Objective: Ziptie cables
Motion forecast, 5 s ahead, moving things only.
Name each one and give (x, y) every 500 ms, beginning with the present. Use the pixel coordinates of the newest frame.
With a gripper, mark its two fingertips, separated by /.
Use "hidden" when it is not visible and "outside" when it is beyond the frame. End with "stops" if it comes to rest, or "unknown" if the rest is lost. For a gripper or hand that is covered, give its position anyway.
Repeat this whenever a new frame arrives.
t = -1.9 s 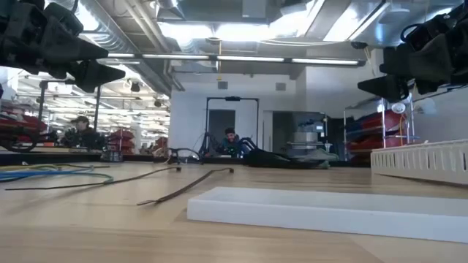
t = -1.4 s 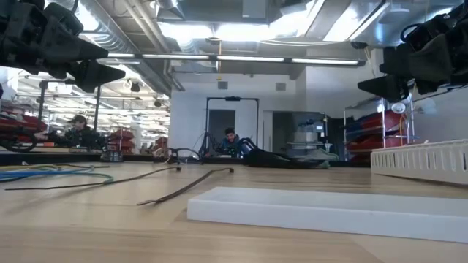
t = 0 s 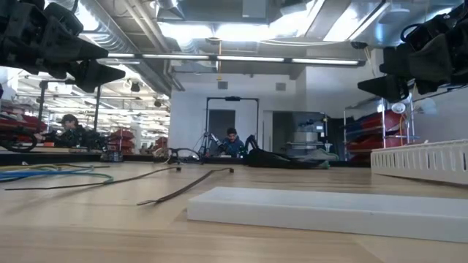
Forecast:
robot's left gripper: (123, 77)/(108, 60) (123, 77)/(108, 60) (123, 77)/(109, 55) (126, 77)/(116, 55) (125, 82)/(118, 57) (134, 102)/(137, 78) (141, 146)/(157, 131) (160, 172)/(180, 158) (168, 184)/(188, 167) (174, 189)/(184, 180) (185, 189)/(187, 187)
robot's right gripper: (380, 69)/(358, 86) (380, 69)/(358, 86) (382, 65)/(359, 87) (373, 63)/(358, 93) (374, 64)/(359, 94) (367, 57)/(357, 91) (368, 54)/(356, 88) (365, 68)/(355, 98) (363, 86)/(355, 111) stops

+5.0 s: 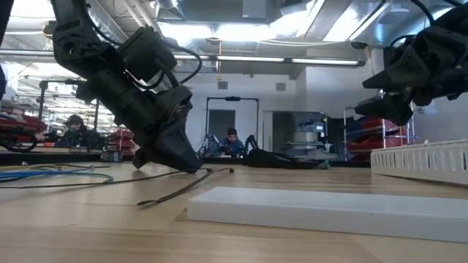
black zip tie: (110, 182) (120, 173) (106, 172) (101, 171) (104, 171) (104, 172) (101, 160) (111, 125) (120, 96) (120, 79) (127, 78)
robot's left gripper: (185, 189)/(187, 187) (193, 181)/(193, 181) (189, 162)/(189, 162) (190, 169)/(192, 168) (191, 160)/(196, 160) (201, 167)/(206, 168) (204, 169)/(204, 169) (219, 85)/(219, 85) (221, 26)/(221, 26) (222, 11)/(222, 11) (222, 6)/(222, 6)
robot's right gripper: (363, 87)/(355, 111) (357, 78)/(349, 104) (326, 86)/(321, 101) (284, 113)/(278, 120) (291, 117)/(285, 119) (290, 118)/(286, 119) (294, 121)/(289, 120) (297, 68)/(290, 79) (249, 58)/(247, 74) (181, 19)/(181, 37) (180, 16)/(180, 21)

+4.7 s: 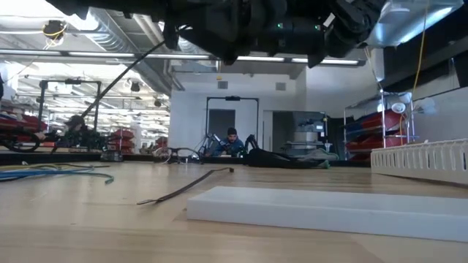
black zip tie: (119, 77) (133, 80) (148, 107) (165, 117) (177, 116) (174, 117) (172, 119) (174, 121) (180, 114) (191, 92) (210, 60)
robot's left gripper: (222, 7)/(222, 7) (222, 5)/(222, 5) (217, 39)/(218, 33) (174, 67)/(173, 61) (162, 116)/(150, 122) (174, 125)/(161, 137) (174, 114)/(160, 128) (175, 132)/(161, 145) (174, 143)/(165, 152) (195, 96)/(195, 96) (216, 79)/(216, 79)
robot's right gripper: (181, 16)/(180, 30) (180, 22)/(180, 22) (191, 47)/(191, 47) (212, 49)/(212, 49) (218, 51)/(218, 51) (219, 51)/(219, 51) (220, 51)/(220, 51) (220, 52)/(220, 52) (220, 52)/(220, 52) (221, 61)/(221, 61) (213, 41)/(213, 41)

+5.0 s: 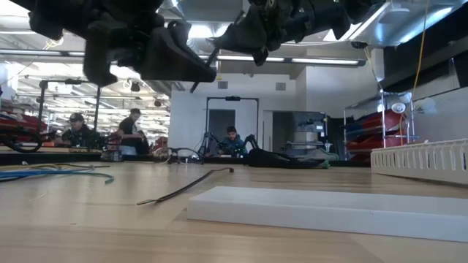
black zip tie: (210, 60) (216, 44) (219, 38) (221, 40) (221, 42) (222, 43) (222, 44) (223, 45) (222, 48) stops
robot's left gripper: (216, 79)/(216, 79) (234, 32)/(234, 32) (238, 15)/(238, 15) (236, 24)/(236, 24) (236, 23)/(236, 23) (236, 26)/(236, 26) (236, 30)/(236, 30) (236, 31)/(236, 31) (236, 31)/(236, 31) (236, 26)/(236, 26) (237, 27)/(237, 27)
robot's right gripper: (213, 41)/(213, 41) (212, 40)/(212, 40) (213, 41)/(213, 41) (214, 42)/(214, 42) (215, 43)/(215, 43) (215, 44)/(215, 44) (217, 46)/(217, 46) (217, 43)/(217, 43) (216, 51)/(216, 51) stops

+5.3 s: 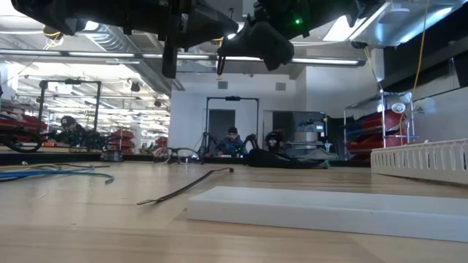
black zip tie: (223, 50) (224, 51) (224, 47) (226, 43) (228, 39) (229, 37) (228, 43) (228, 52) (229, 67) (235, 79) (236, 92)
robot's left gripper: (237, 29)/(237, 29) (237, 31)/(237, 31) (237, 31)/(237, 31) (236, 25)/(236, 25) (234, 22)/(234, 22) (235, 17)/(235, 17) (237, 20)/(237, 20) (236, 20)/(236, 20) (231, 44)/(231, 44) (226, 62)/(226, 62) (226, 62)/(226, 62)
robot's right gripper: (218, 53)/(218, 53) (218, 55)/(218, 55) (220, 49)/(220, 49) (224, 46)/(224, 46) (230, 43)/(230, 43) (229, 40)/(229, 40) (225, 48)/(225, 48) (225, 49)/(225, 49) (223, 61)/(223, 61) (221, 59)/(221, 59) (219, 55)/(221, 38)

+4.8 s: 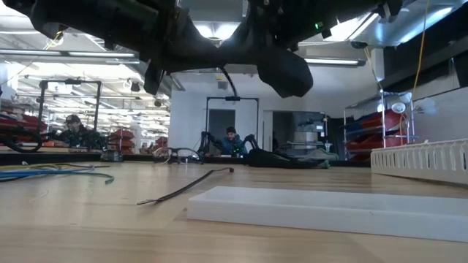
black zip tie: (231, 84) (244, 104) (259, 111) (242, 100) (226, 113) (212, 162) (209, 172) (209, 172) (229, 163) (229, 133) (233, 124)
robot's left gripper: (226, 62)/(226, 62) (226, 62)/(226, 62) (226, 60)/(226, 60) (221, 32)/(221, 32) (221, 30)/(221, 30) (219, 30)/(219, 30) (200, 109)/(201, 107) (189, 175)/(189, 179) (191, 172)/(191, 172) (207, 120)/(207, 120) (212, 112)/(212, 112)
robot's right gripper: (219, 58)/(220, 49) (230, 38)/(235, 21) (269, 80)/(270, 82) (282, 96)/(291, 120) (261, 130)/(274, 155) (246, 137)/(260, 160) (280, 133)/(291, 144) (286, 143)/(294, 150) (307, 135)/(313, 139) (294, 123)/(311, 139) (279, 141)/(296, 159)

